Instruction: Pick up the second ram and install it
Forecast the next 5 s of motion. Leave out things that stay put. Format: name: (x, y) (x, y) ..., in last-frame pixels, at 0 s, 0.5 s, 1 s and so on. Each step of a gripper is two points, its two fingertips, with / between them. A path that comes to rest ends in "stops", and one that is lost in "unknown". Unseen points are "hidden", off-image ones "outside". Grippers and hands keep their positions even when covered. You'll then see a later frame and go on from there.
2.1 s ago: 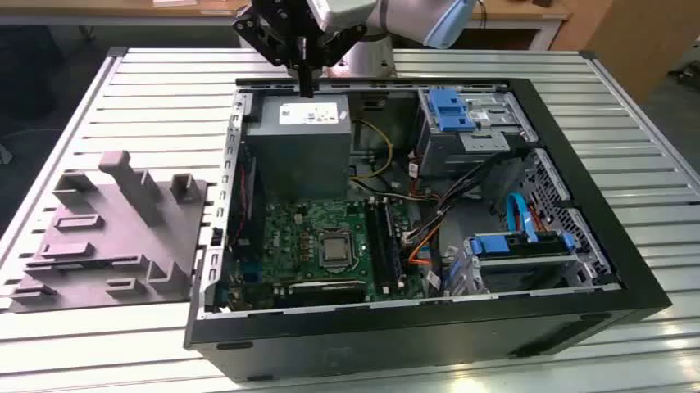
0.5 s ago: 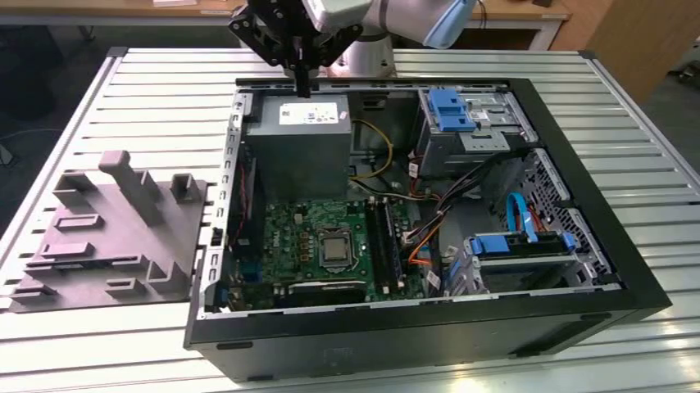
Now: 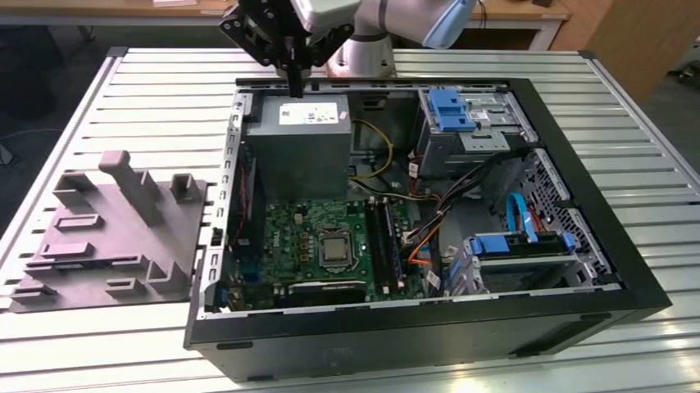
gripper: (299, 100)/(298, 100) (289, 100)/(289, 100) (280, 101)/(279, 101) (269, 101)/(269, 101) (261, 102)/(260, 102) (250, 102)/(250, 102) (238, 103)/(238, 103) (225, 103)/(225, 103) (212, 104)/(212, 104) (199, 105)/(199, 105) (185, 105)/(185, 105)

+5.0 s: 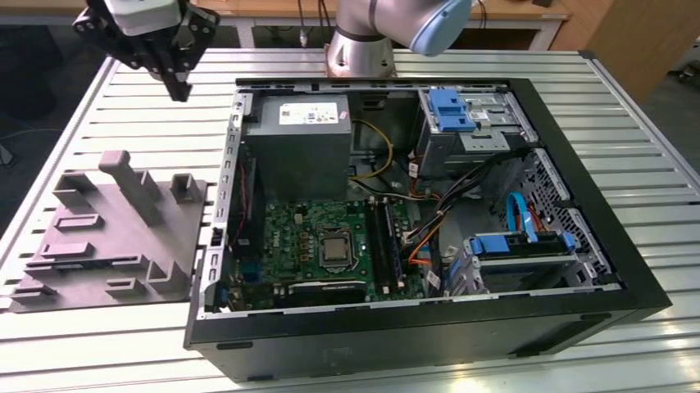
gripper: (185, 105)/(185, 105) (170, 107)/(170, 107) (157, 111)/(156, 111) (146, 118)/(146, 118) (135, 125)/(134, 125) (121, 131)/(121, 131) (105, 136)/(105, 136) (91, 143)/(91, 143) (78, 150)/(78, 150) (67, 155)/(67, 155) (59, 158)/(59, 158)

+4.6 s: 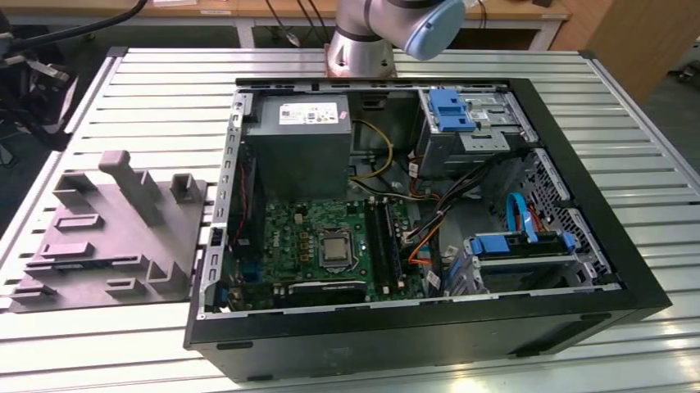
gripper: (65, 156)/(65, 156) (58, 159)/(57, 159) (54, 161)/(54, 161) (52, 164)/(52, 164) (50, 166)/(50, 166) (48, 169)/(47, 169) (45, 175)/(45, 175) (43, 181)/(43, 181) (39, 188)/(39, 188) (35, 195)/(35, 195) (33, 204)/(33, 204)

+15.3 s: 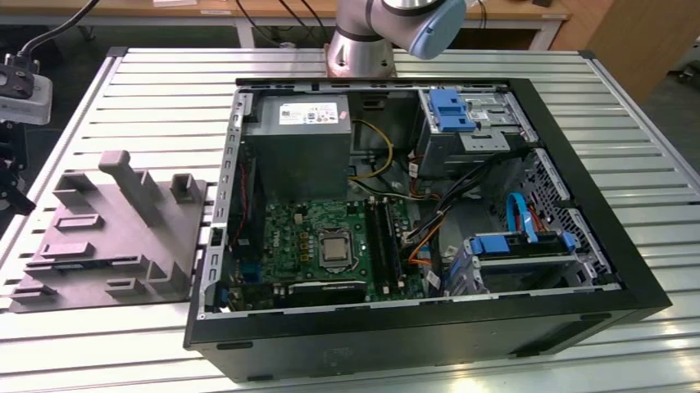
gripper: (30, 221)/(30, 221) (34, 223)/(34, 223) (40, 227)/(40, 227) (46, 229)/(46, 229) (49, 232)/(49, 232) (52, 236)/(51, 236) (54, 240)/(54, 240) (56, 244)/(56, 244) (58, 247)/(58, 247) (62, 251)/(62, 251) (64, 253)/(64, 253)

